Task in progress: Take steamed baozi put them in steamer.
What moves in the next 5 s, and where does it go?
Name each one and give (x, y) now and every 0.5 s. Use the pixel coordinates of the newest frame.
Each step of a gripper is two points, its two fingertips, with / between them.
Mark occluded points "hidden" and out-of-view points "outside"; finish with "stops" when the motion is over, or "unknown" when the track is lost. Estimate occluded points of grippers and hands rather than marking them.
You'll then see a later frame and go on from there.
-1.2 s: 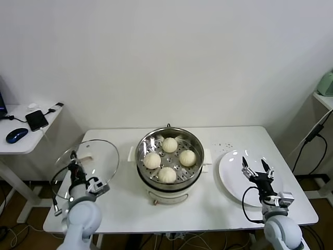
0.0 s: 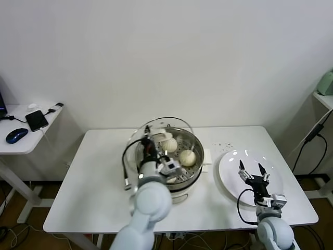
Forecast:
glass lid with cream handle: (161, 146) (175, 150) (172, 153) (170, 155) stops
robot's left gripper: (146, 125)/(147, 127) (165, 128)/(165, 129) (163, 132)/(163, 134) (163, 132)/(164, 134) (164, 133)/(164, 135) (164, 134)/(165, 136) (166, 132)/(167, 139) (163, 132)/(168, 148) (147, 136)/(155, 151) (115, 139)/(130, 153) (99, 163)/(122, 170)
robot's right gripper: (258, 165)/(239, 162) (259, 165)/(240, 162) (259, 165)/(240, 162) (259, 166)/(240, 162) (258, 166)/(240, 163) (259, 167)/(240, 163) (258, 167)/(240, 163) (258, 166)/(239, 163) (253, 167)/(235, 164) (247, 168)/(228, 167) (244, 178)/(225, 178)

